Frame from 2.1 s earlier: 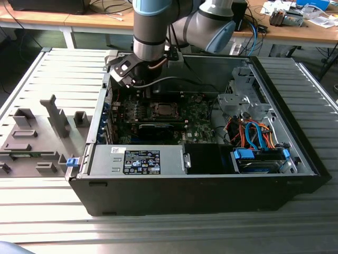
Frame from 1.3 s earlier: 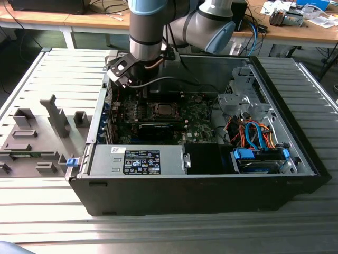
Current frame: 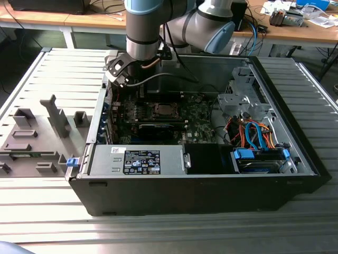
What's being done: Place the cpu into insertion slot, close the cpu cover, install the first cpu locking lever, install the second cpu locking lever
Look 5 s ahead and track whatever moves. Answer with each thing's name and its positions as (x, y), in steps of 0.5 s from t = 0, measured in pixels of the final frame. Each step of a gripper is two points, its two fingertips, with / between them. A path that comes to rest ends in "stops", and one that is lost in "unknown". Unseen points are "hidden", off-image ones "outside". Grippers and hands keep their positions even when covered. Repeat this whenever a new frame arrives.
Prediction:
metal cpu cover: (150, 106) (153, 107) (155, 107) (158, 107) (161, 107) (163, 109) stops
gripper: (140, 106)/(140, 106) (143, 107)/(143, 106) (145, 107)/(145, 107) (150, 110)/(150, 110) (157, 111)/(157, 111) (159, 112)/(159, 112) (159, 112)/(159, 112) (160, 108)/(160, 107) (162, 107)/(162, 107) (166, 107)/(166, 107) (169, 107)/(169, 107)

